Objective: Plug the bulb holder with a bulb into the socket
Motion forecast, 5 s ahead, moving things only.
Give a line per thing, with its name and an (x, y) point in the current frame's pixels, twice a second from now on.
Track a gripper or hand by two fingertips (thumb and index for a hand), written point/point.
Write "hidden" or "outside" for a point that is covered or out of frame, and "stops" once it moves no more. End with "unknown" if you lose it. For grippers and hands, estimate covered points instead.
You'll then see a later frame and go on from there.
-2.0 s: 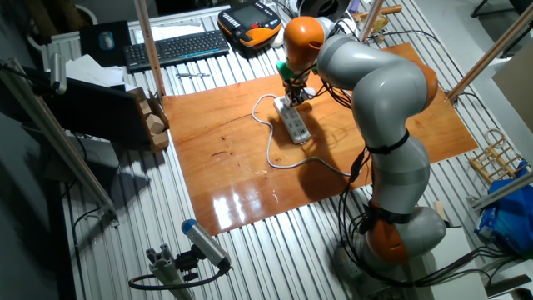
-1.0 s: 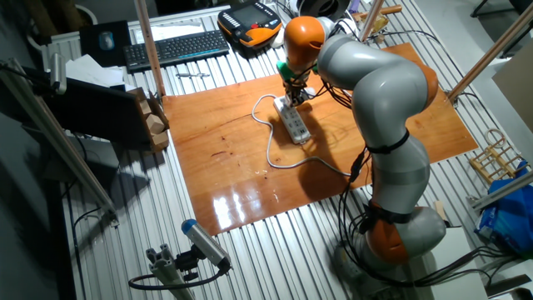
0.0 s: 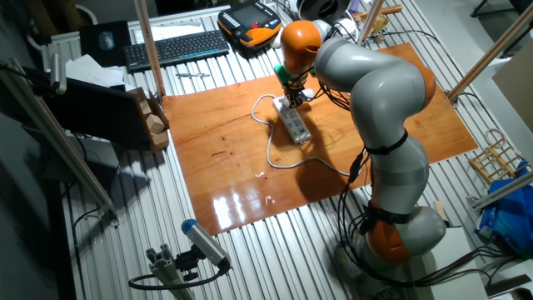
gripper: (286, 99)/(290, 107) (286, 100)/(290, 108) (286, 100)/(290, 108) (286, 101)/(290, 109) (285, 99)/(291, 110) (284, 93)/(293, 110) (284, 88)/(295, 105) (287, 87)/(299, 103) (293, 91)/(300, 101) (299, 94)/(303, 97) (304, 94)/(304, 94)

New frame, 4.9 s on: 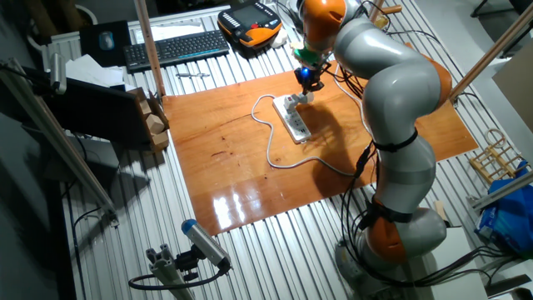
human hand: outside (197, 9)/(209, 7) (192, 19)/(202, 18) (188, 39)/(198, 42) stops

